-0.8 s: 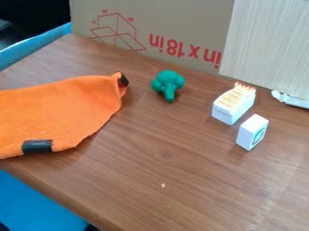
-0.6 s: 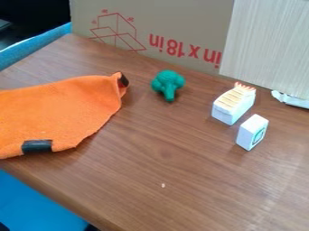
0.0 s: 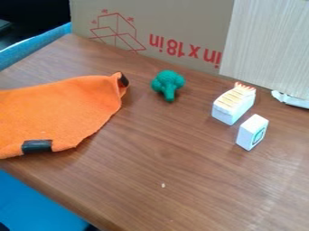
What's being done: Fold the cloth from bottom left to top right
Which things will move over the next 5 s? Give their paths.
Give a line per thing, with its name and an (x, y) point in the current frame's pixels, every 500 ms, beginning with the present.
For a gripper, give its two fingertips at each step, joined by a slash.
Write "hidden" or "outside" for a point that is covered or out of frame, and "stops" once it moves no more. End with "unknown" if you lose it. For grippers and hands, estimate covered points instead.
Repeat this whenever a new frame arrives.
orange cloth with black tape: (50, 114) (50, 114) (50, 114) (50, 114) (50, 114) (50, 114) (50, 112) (57, 104) (70, 97) (80, 96) (83, 98)
black robot gripper: outside outside outside outside outside outside outside (31, 38)/(41, 35) (70, 39)/(79, 37) (102, 48)/(114, 47) (118, 62)/(141, 60)

